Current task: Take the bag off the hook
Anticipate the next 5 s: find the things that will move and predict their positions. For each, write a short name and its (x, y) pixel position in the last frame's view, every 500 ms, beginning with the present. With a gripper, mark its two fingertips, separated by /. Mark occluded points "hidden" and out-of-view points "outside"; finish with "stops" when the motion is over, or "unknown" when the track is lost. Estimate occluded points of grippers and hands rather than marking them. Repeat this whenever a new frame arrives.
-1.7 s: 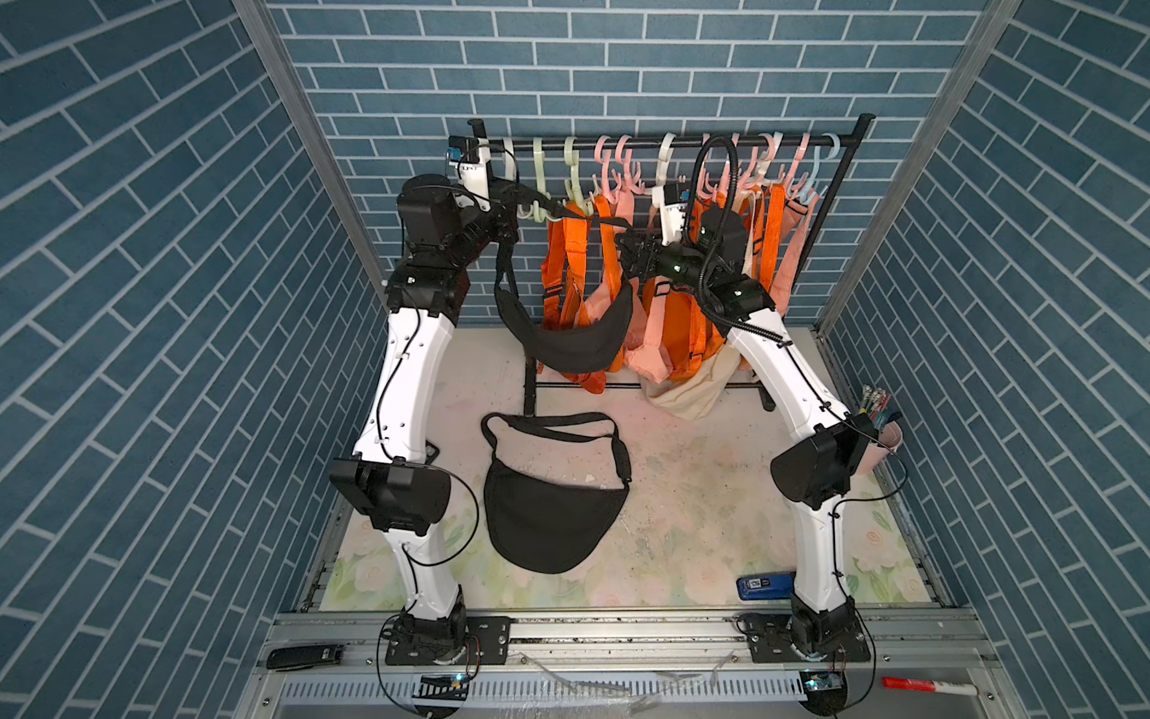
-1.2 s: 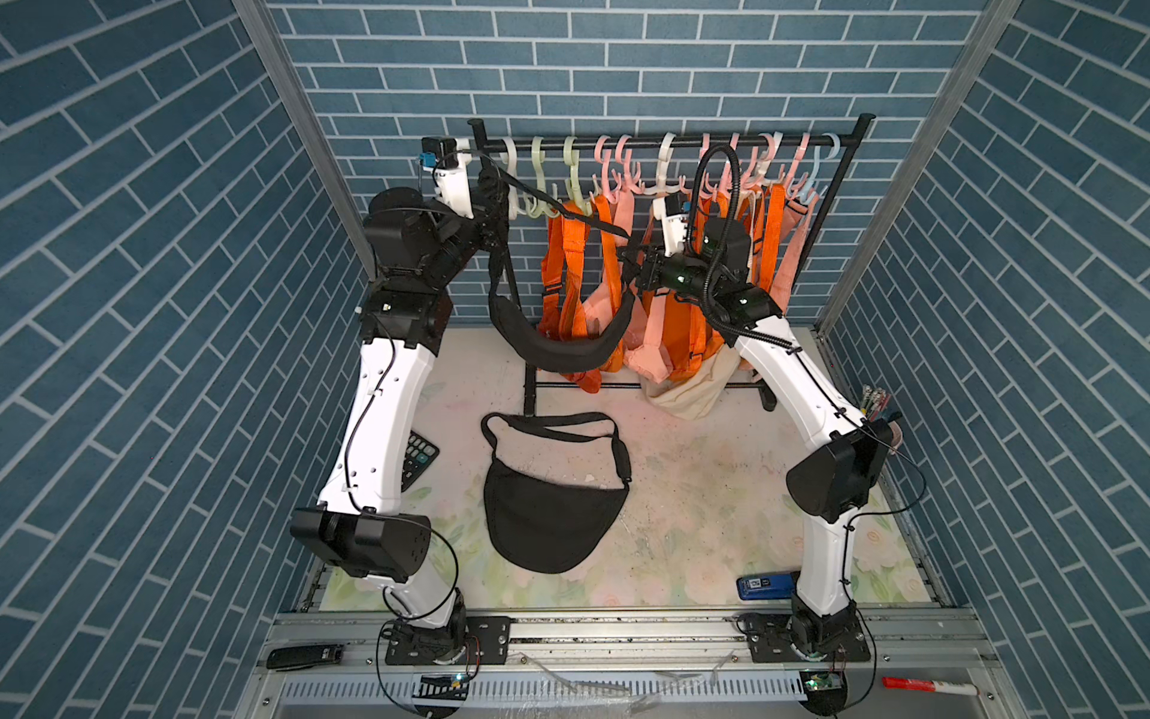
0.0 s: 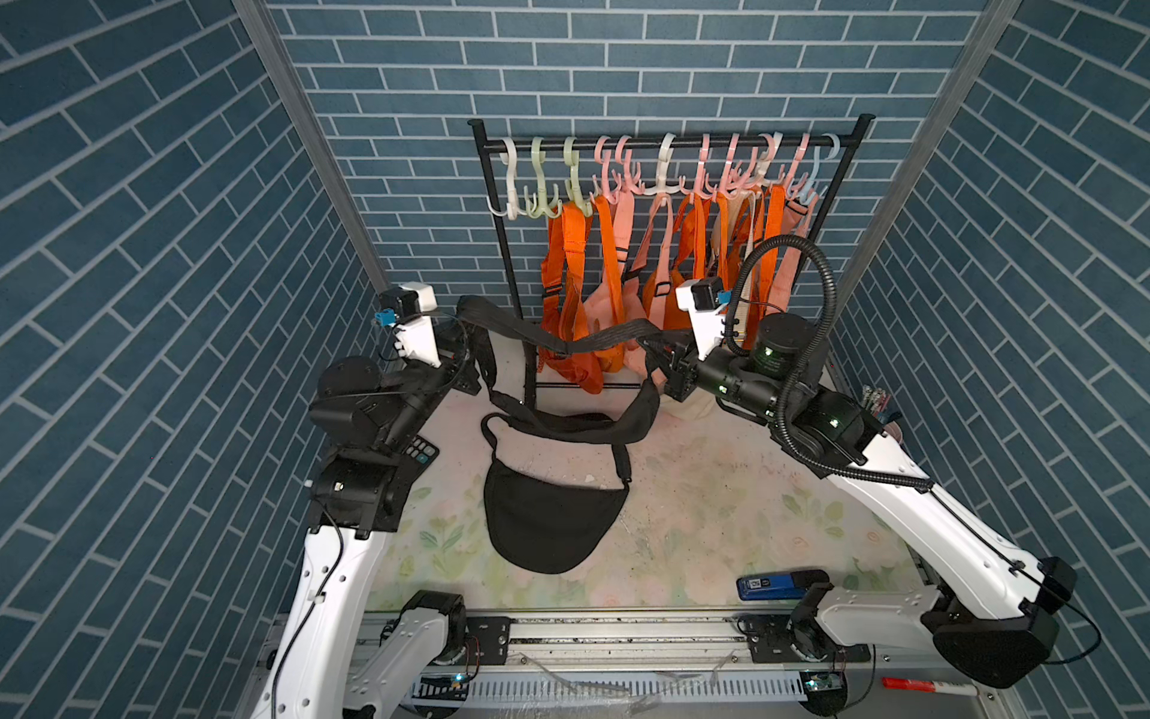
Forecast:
black crossbody bag: (566, 383) (550, 438) (536, 486) (535, 504) (552, 495) (573, 496) (580, 498) stops
robot's left gripper: (479, 313)/(481, 313) (458, 362)/(460, 363) (446, 421)/(448, 421) (443, 434)/(445, 435) (477, 409)/(478, 409) (488, 405)/(489, 405) (507, 408)/(508, 408) (510, 419)/(522, 417) (507, 415)/(540, 411) (493, 399)/(537, 391) (477, 388)/(523, 377)
robot's right gripper: (640, 335)/(640, 335) (624, 384)/(624, 384) (595, 439)/(595, 438) (579, 452)/(580, 451) (596, 435)/(596, 435) (617, 454)/(617, 454) (630, 457)/(630, 457) (628, 467)/(633, 465) (619, 471)/(644, 460) (624, 465)/(654, 452) (643, 455)/(676, 441)

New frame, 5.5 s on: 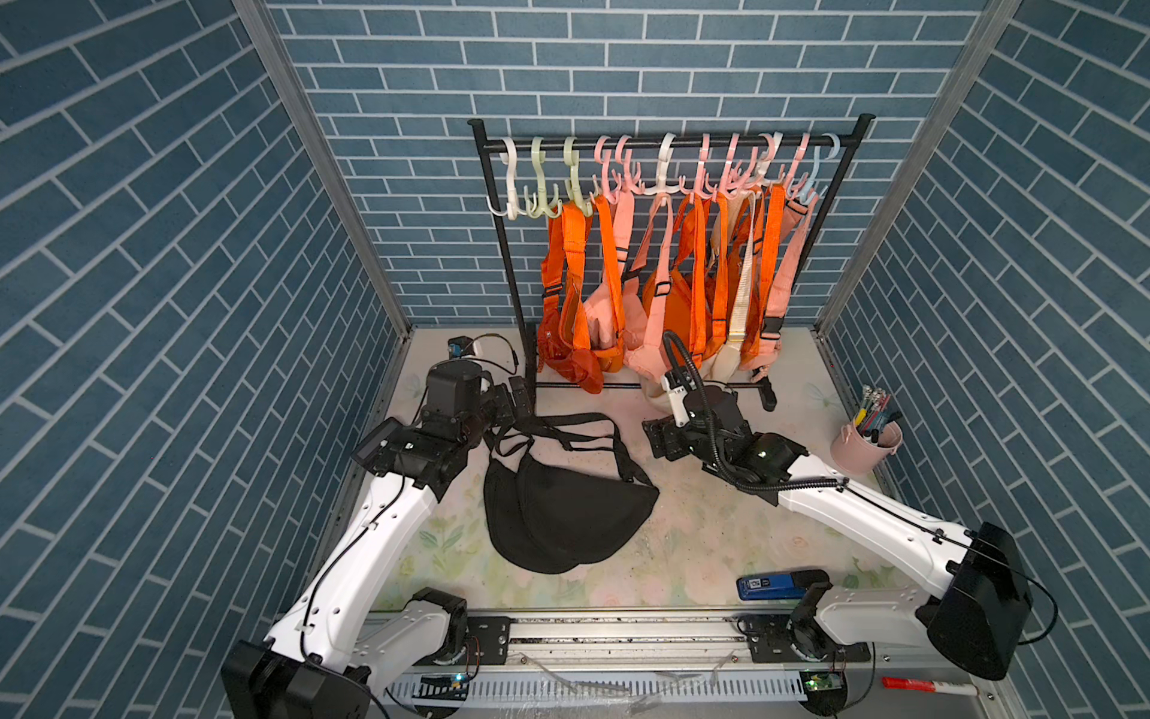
dark orange waist bag: (568, 316) (568, 316) (568, 316) (568, 316) (568, 316) (576, 320) (593, 331) (607, 338) stops
robot's left gripper: (478, 392)/(526, 383) (476, 399)/(526, 395) (481, 402)/(530, 401) (482, 403)/(531, 402) (482, 403)/(531, 402) (481, 403)/(530, 402) (491, 394)/(539, 397) (518, 331)/(563, 338) (545, 290)/(587, 306) (553, 282)/(590, 297) (573, 286)/(575, 287)
robot's right gripper: (646, 424)/(681, 410) (619, 368)/(648, 357) (588, 325)/(610, 317) (571, 299)/(592, 292) (576, 293)/(580, 292) (591, 299)/(591, 299) (616, 300)/(616, 300) (637, 299)/(638, 299) stops

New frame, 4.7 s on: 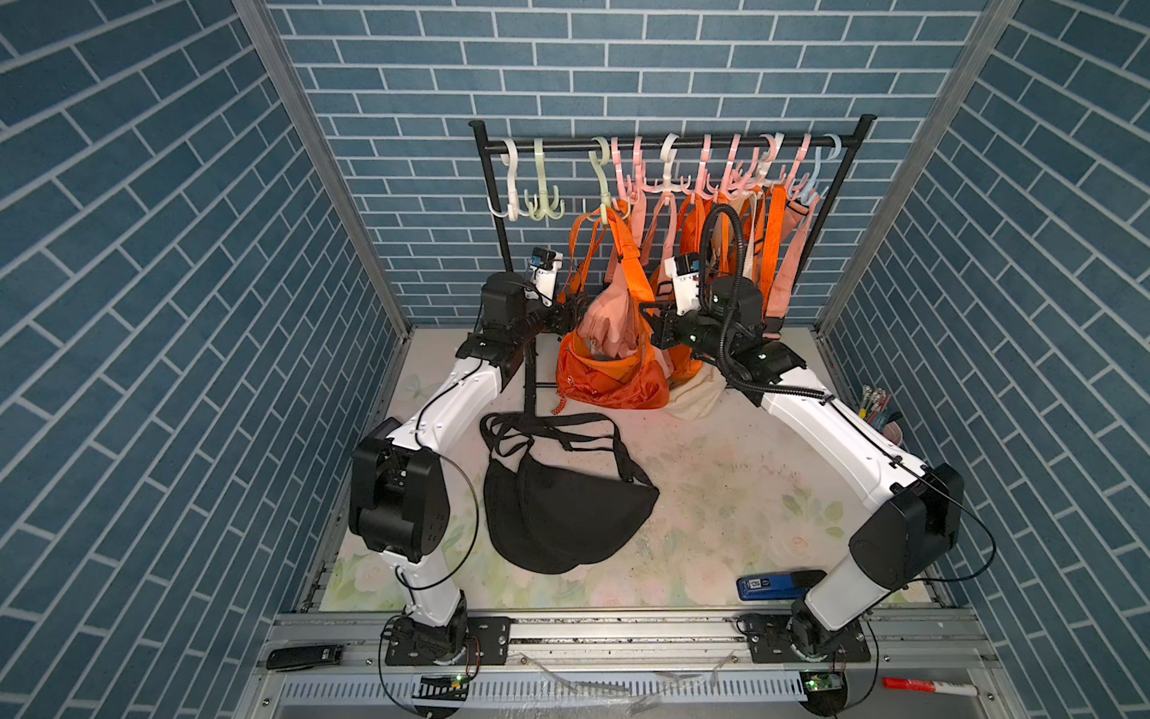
dark orange waist bag: (611, 338) (606, 335) (594, 313) (586, 296) (577, 289) (570, 336) (554, 401) (535, 479) (516, 524) (541, 509) (550, 494)
robot's left gripper: (559, 284)/(585, 293) (574, 285)/(575, 285) (566, 255)/(568, 255) (539, 223)/(541, 224) (500, 218)/(503, 219) (462, 263)/(465, 263) (436, 336)/(439, 336) (414, 425)/(417, 425) (389, 485)/(392, 485) (462, 444)/(464, 443) (482, 413)/(484, 413)
robot's right gripper: (642, 306)/(642, 306) (641, 306)/(641, 306) (634, 283)/(635, 283) (635, 247)/(635, 247) (637, 250)/(638, 250) (676, 287)/(676, 287) (662, 361)/(662, 361) (648, 423)/(648, 422) (612, 483)/(613, 483) (633, 429)/(633, 429) (642, 426)/(643, 426)

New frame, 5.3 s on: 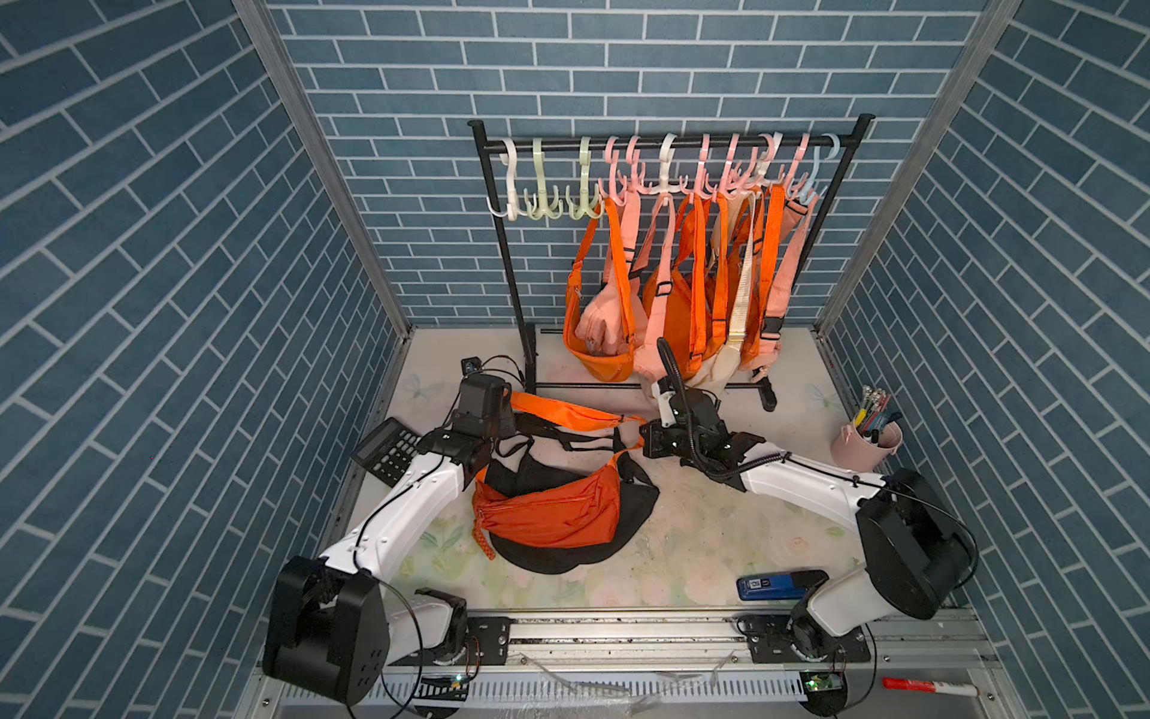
robot's left gripper: (490, 407)/(491, 407) (487, 405)/(501, 401) (471, 408)/(496, 399) (445, 385)/(490, 368) (430, 373)/(484, 363) (440, 397)/(493, 391) (441, 396)/(494, 390) (442, 396)/(495, 390) (441, 396)/(494, 390) (457, 389)/(506, 383) (489, 344)/(536, 342)
robot's right gripper: (642, 429)/(642, 429) (622, 433)/(624, 432) (618, 428)/(635, 429) (629, 409)/(651, 408) (648, 378)/(673, 374) (635, 337)/(655, 334) (616, 298)/(637, 295) (615, 291)/(630, 289) (622, 292)/(623, 292) (632, 287)/(633, 287) (646, 278)/(647, 278)

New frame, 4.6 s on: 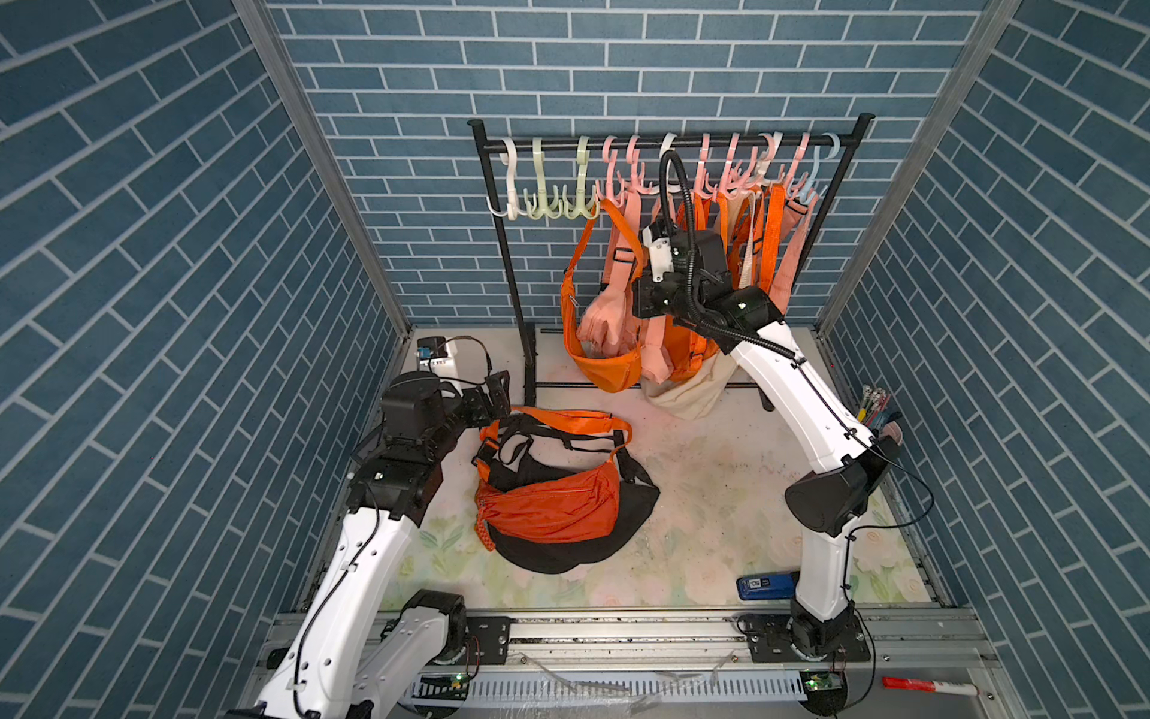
bright orange crossbody bag: (606, 324) (613, 329) (625, 334) (624, 334) (624, 337) (625, 335) (618, 308) (613, 293) (609, 305) (595, 342) (569, 409)
robot's left gripper: (459, 380)/(508, 375) (500, 336)/(546, 336) (540, 286)/(583, 291) (565, 262)/(603, 271) (580, 254)/(606, 260) (602, 257)/(604, 257) (588, 234)/(590, 235) (574, 220)/(575, 221) (549, 233)/(551, 234) (512, 277)/(514, 278) (475, 347)/(478, 348)
robot's right gripper: (634, 285)/(635, 285) (650, 276)/(651, 276) (657, 279)/(658, 279) (656, 280)/(657, 280) (655, 293)/(656, 293) (658, 290)/(658, 290) (659, 257)/(660, 257) (654, 255)/(655, 255) (670, 266)/(670, 266) (675, 305)/(676, 305) (661, 361)/(661, 361)

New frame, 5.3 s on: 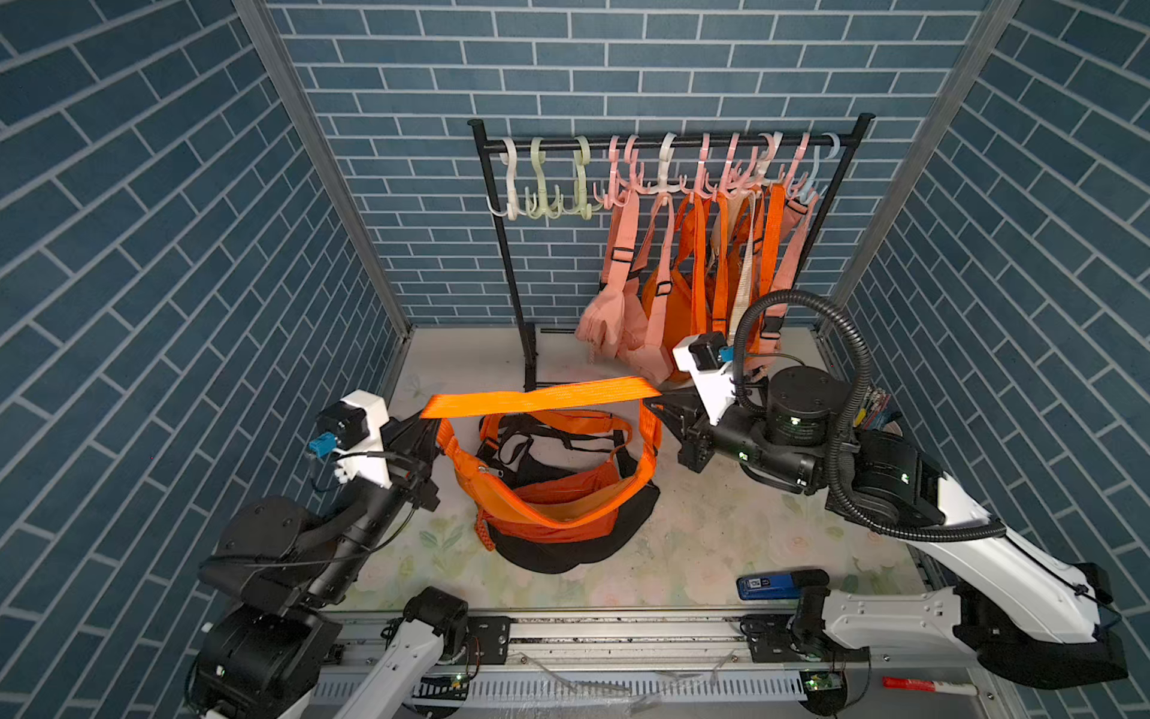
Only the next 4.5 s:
bright orange crossbody bag: (546, 466) (549, 494) (553, 503) (559, 510) stops
robot's left gripper: (442, 404)/(444, 405) (440, 458)/(442, 459) (474, 426)/(476, 426) (488, 430)/(489, 430) (492, 433)/(493, 433) (486, 442)/(510, 435) (474, 430)/(518, 417) (457, 395)/(507, 383) (458, 388)/(512, 388) (462, 399)/(515, 402)
robot's right gripper: (645, 398)/(645, 398) (627, 427)/(628, 426) (631, 407)/(632, 407) (630, 405)/(630, 405) (624, 416)/(625, 416) (617, 426)/(630, 424) (616, 418)/(641, 414) (637, 399)/(661, 394) (639, 364)/(666, 358) (616, 313)/(644, 313)

